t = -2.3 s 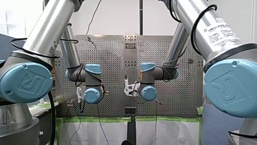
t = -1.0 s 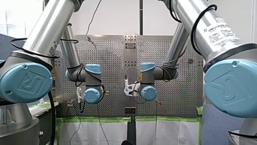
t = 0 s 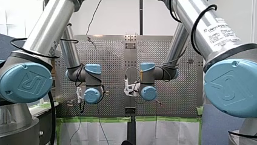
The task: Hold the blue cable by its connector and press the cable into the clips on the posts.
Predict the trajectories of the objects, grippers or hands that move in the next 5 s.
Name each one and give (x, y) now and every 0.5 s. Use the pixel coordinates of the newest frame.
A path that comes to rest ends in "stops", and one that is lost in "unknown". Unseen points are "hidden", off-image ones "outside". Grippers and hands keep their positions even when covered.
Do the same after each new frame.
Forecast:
blue cable: (99, 107) (99, 107) (99, 107) (99, 107) (99, 107) (98, 108) (96, 108) (95, 104) (94, 100) (96, 95) (92, 90)
robot's left gripper: (101, 88) (101, 88) (101, 88) (101, 88) (101, 88) (100, 94) (101, 90) (100, 91) (98, 84) (98, 72) (93, 61)
robot's right gripper: (137, 86) (137, 86) (137, 86) (137, 86) (137, 86) (137, 86) (135, 91) (138, 98) (137, 89) (132, 74) (130, 58)

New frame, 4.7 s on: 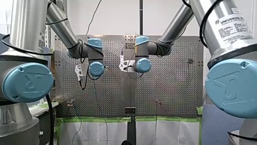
blue cable: (96, 93) (90, 87) (89, 83) (88, 82) (87, 82) (86, 82) (82, 81) (80, 81) (76, 80) stops
robot's left gripper: (97, 67) (92, 56) (90, 50) (88, 47) (86, 44) (82, 42) (80, 39) (81, 41) (79, 40) (78, 40) (79, 44)
robot's right gripper: (131, 68) (129, 53) (127, 53) (122, 49) (120, 43) (114, 46) (112, 39) (116, 39) (117, 39) (119, 39) (121, 40)

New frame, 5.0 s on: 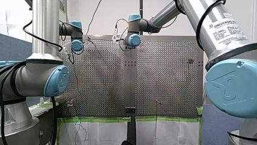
blue cable: (77, 81) (77, 81) (76, 78) (77, 78) (77, 77) (77, 78) (79, 76) (80, 77) (82, 77) stops
robot's left gripper: (79, 44) (79, 44) (79, 40) (78, 40) (78, 40) (77, 42) (78, 42) (79, 42) (81, 38) (87, 41) (88, 38)
robot's right gripper: (121, 40) (124, 44) (128, 43) (128, 43) (128, 43) (127, 43) stops

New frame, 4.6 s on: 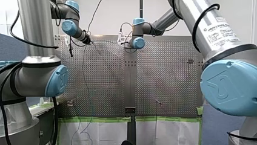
blue cable: (84, 78) (82, 76) (81, 75) (82, 76) (82, 76) (85, 78) (104, 88) (118, 98) (106, 97) (106, 96) (109, 96)
robot's left gripper: (88, 41) (87, 37) (86, 36) (86, 39) (86, 38) (89, 41) (98, 43) (106, 43) (103, 47) (103, 48) (108, 50)

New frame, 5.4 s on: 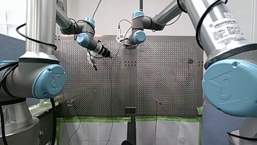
blue cable: (112, 95) (118, 96) (120, 96) (116, 95) (115, 95) (115, 94) (113, 93) (107, 88) (97, 85) (92, 82) (85, 82)
robot's left gripper: (110, 55) (111, 52) (114, 51) (116, 52) (118, 53) (116, 54) (113, 53) (106, 48) (100, 46) (93, 41) (85, 40)
robot's right gripper: (124, 43) (124, 43) (124, 43) (123, 42) (122, 42) (122, 42) (122, 42) (122, 43) (120, 43) (118, 44) (114, 43)

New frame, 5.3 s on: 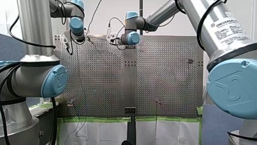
blue cable: (81, 82) (80, 81) (80, 80) (79, 79) (79, 79) (79, 78) (79, 78) (78, 78) (78, 78) stops
robot's left gripper: (80, 39) (79, 40) (79, 41) (79, 42) (80, 40) (82, 40) (81, 39) (81, 42) (82, 42) (80, 44) (82, 42)
robot's right gripper: (112, 41) (111, 40) (110, 40) (112, 39) (113, 39) (116, 40) (120, 43) (122, 43) stops

